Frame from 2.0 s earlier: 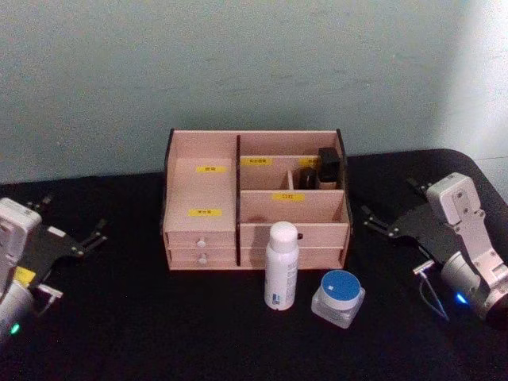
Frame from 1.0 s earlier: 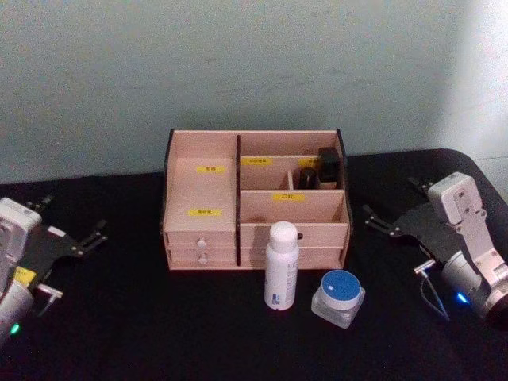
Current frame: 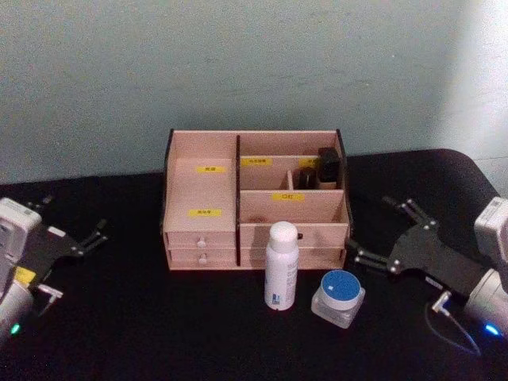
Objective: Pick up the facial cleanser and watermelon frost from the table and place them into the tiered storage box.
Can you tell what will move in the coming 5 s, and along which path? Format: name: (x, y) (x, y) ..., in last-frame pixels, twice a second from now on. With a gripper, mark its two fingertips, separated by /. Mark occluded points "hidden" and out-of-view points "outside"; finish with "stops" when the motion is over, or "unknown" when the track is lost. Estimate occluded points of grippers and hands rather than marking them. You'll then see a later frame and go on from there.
white cleanser bottle: (281, 267) (281, 267) (281, 267) (281, 267) (281, 267) (281, 267) (281, 267) (281, 266) (282, 265) (281, 240) (278, 197)
robot's right gripper: (350, 240)/(386, 201) (324, 278)/(352, 233) (297, 287)/(323, 243) (280, 286)/(305, 245) (269, 277)/(295, 239) (265, 275)/(292, 238) (265, 273)/(292, 236) (266, 271)/(290, 238) (270, 265)/(286, 243) (269, 266)/(284, 243) (267, 219)/(283, 196)

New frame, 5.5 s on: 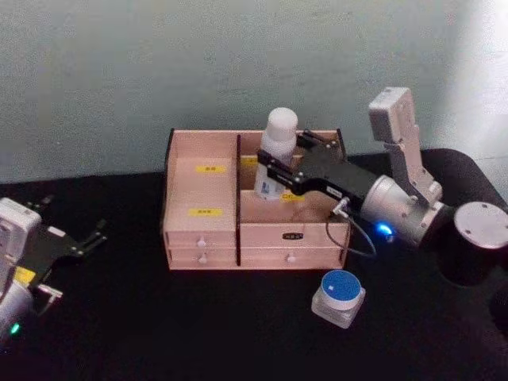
white cleanser bottle: (275, 155) (273, 150) (271, 145) (271, 158) (271, 165) (271, 166) (267, 165) (263, 165) stops
robot's right gripper: (263, 153)/(284, 134) (258, 137)/(279, 119) (258, 143)/(278, 125) (259, 157)/(279, 140) (259, 167)/(279, 150) (260, 167)/(279, 150) (256, 170)/(283, 147) (254, 173)/(286, 144) (267, 167)/(301, 136) (293, 195)/(323, 158) (314, 239)/(342, 198)

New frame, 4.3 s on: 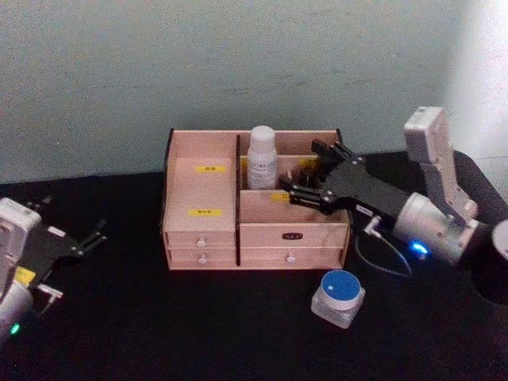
robot's right gripper: (283, 178)/(315, 144) (306, 221)/(335, 181) (322, 266)/(347, 224) (325, 289)/(350, 248) (327, 296)/(351, 258) (326, 303)/(350, 266) (326, 306)/(350, 270) (324, 305)/(349, 270) (323, 304)/(347, 269) (323, 304)/(347, 269) (325, 299)/(343, 272)

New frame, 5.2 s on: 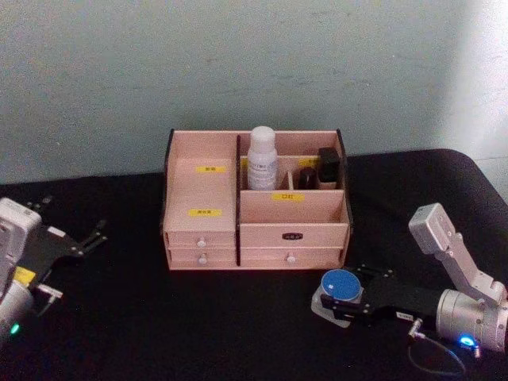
clear jar with blue lid: (338, 298) (337, 297) (330, 289) (306, 266) (273, 239) (241, 211) (225, 196) (212, 185) (206, 182) stops
robot's right gripper: (325, 298)/(343, 273) (325, 298)/(343, 273) (321, 292)/(338, 265) (294, 269)/(311, 239) (261, 233)/(277, 201) (228, 212)/(245, 181) (204, 197)/(222, 168) (194, 184)/(213, 157) stops

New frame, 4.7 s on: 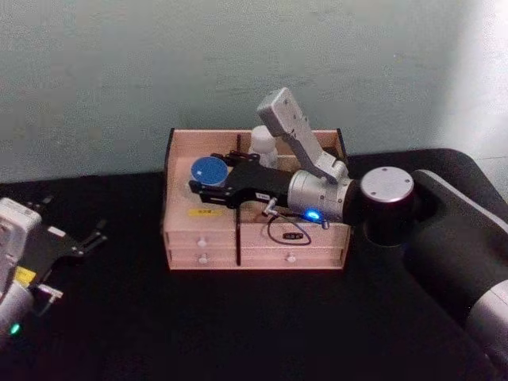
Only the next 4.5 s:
robot's right gripper: (194, 183)/(213, 159) (191, 188)/(217, 155) (192, 185)/(219, 151) (229, 210)/(253, 170) (329, 191)/(363, 158) (384, 163)/(433, 142) (369, 187)/(414, 166) stops

